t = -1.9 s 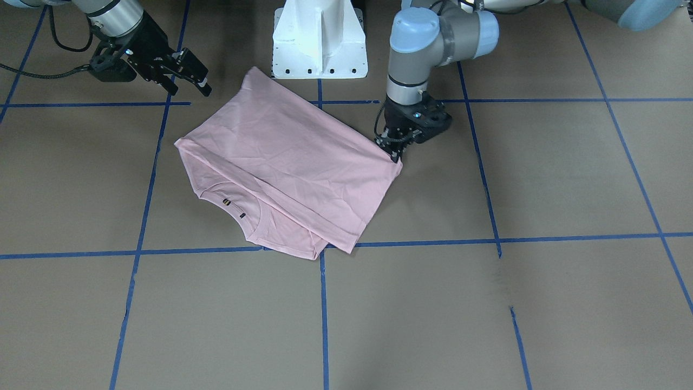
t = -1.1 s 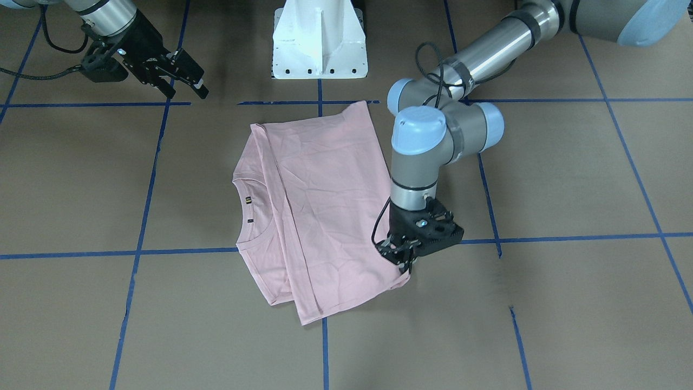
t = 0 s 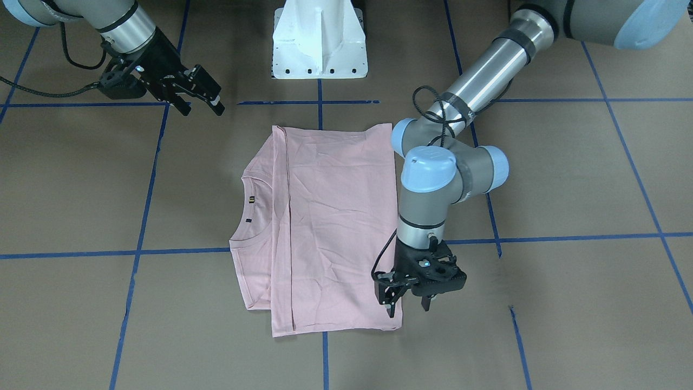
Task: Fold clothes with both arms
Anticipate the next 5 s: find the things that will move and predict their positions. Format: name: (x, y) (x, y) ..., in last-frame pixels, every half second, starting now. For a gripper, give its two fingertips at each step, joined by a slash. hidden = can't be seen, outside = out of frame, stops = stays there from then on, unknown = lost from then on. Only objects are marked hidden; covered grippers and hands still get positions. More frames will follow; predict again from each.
robot's left gripper: (420, 311)/(391, 316) (434, 237)/(398, 247) (406, 151)/(379, 167) (396, 128)/(374, 145) (393, 121)/(372, 138) (391, 120)/(373, 136) (395, 123)/(377, 138) (392, 126)/(380, 136) (384, 129)/(383, 129) stops
robot's right gripper: (222, 114)/(190, 115) (218, 122)/(186, 122) (218, 124)/(185, 124) (219, 124)/(187, 125) (220, 124)/(188, 125) (220, 124)/(187, 125) (219, 124)/(187, 125) (218, 124)/(186, 125) (218, 125)/(186, 125) (227, 130)/(195, 126) (261, 129)/(229, 119)

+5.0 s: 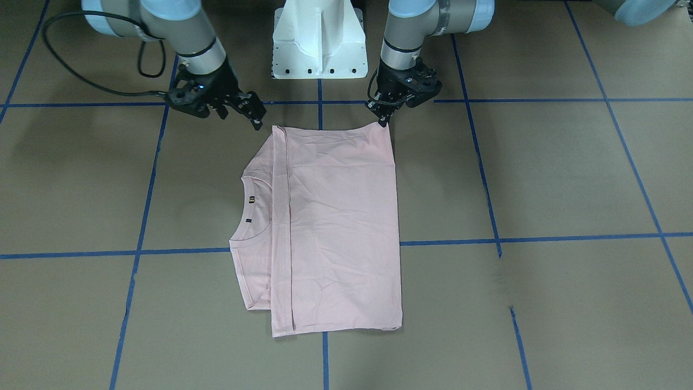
pink T-shirt: (323, 229) (323, 229) (323, 229) (323, 229) (323, 229) (322, 228) (322, 227) (324, 219) (326, 208) (329, 196) (330, 182)
robot's left gripper: (383, 126)/(383, 127) (385, 128)/(384, 128) (385, 128)/(384, 128) (384, 127)/(384, 127) (385, 127)/(385, 127) (387, 127)/(386, 127) (389, 128)/(388, 128) (389, 127)/(388, 127) (388, 115)/(387, 115) (379, 74)/(378, 74) (378, 57)/(378, 57)
robot's right gripper: (259, 129)/(227, 120) (278, 134)/(248, 123) (284, 141)/(254, 129) (286, 144)/(257, 132) (287, 144)/(257, 132) (283, 144)/(264, 137) (275, 142)/(273, 141) (279, 141)/(277, 140) (282, 131)/(280, 130) (276, 99)/(274, 99) (279, 87)/(277, 87)

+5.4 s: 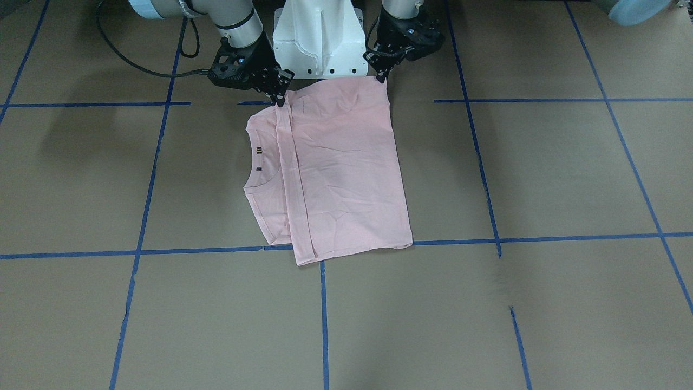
pink T-shirt: (330, 171) (332, 183) (334, 194) (336, 205) (333, 210) stops
robot's left gripper: (381, 82)/(381, 82) (392, 114)/(392, 114) (391, 136)/(390, 136) (411, 200)/(411, 201) (447, 236)/(427, 250) (474, 232)/(445, 249) (580, 228)/(540, 236) outside/(692, 212) outside outside outside
robot's right gripper: (282, 106)/(281, 106) (285, 129)/(283, 129) (288, 156)/(287, 156) (290, 215)/(289, 215) (295, 273)/(271, 263) (254, 302)/(216, 284) (82, 298)/(34, 287) outside outside outside outside

